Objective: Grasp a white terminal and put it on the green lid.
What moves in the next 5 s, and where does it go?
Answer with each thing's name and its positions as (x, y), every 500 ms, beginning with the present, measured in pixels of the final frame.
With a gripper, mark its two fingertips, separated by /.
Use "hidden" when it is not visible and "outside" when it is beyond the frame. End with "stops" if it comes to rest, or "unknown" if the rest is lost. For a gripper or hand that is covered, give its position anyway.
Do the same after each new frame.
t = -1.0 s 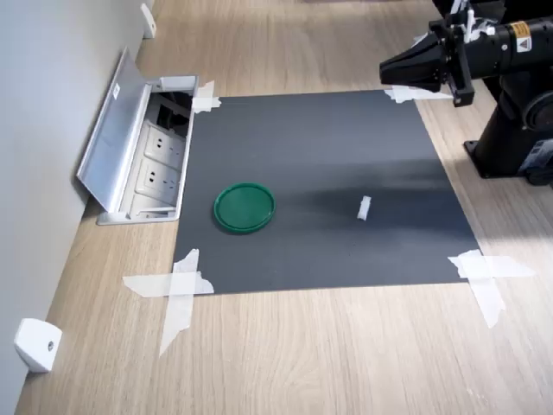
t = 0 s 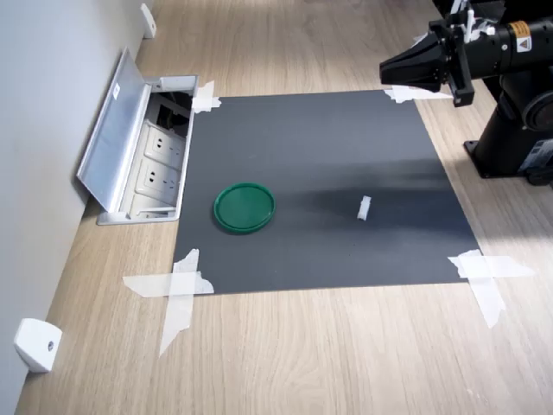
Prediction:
gripper: (384, 77)/(384, 77) (384, 77)/(384, 77) (385, 79)/(385, 79) (370, 86)/(370, 86) (374, 119)/(373, 116) (389, 145)/(367, 124) (412, 176)/(377, 155) (402, 183)/(359, 173) (390, 201)/(350, 194) (381, 209)/(354, 204) (361, 210)/(355, 207)

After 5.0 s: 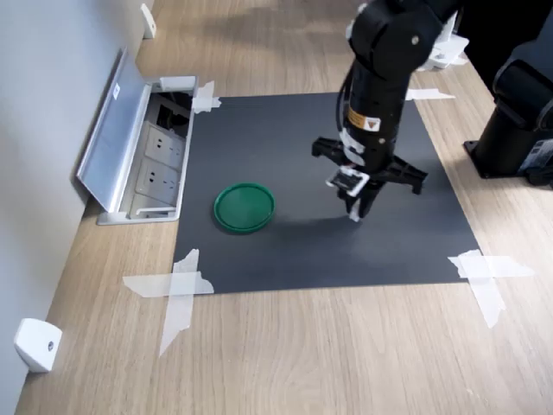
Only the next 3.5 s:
white terminal block: (358, 209) (276, 170) (245, 196) (249, 199) stops
gripper: (361, 210)/(355, 207) (283, 173)/(280, 169) (248, 196)/(246, 192) (248, 206)/(239, 187) (217, 105)/(216, 101) (289, 4)/(289, 3) (370, 18)/(370, 18) (393, 62)/(393, 62)

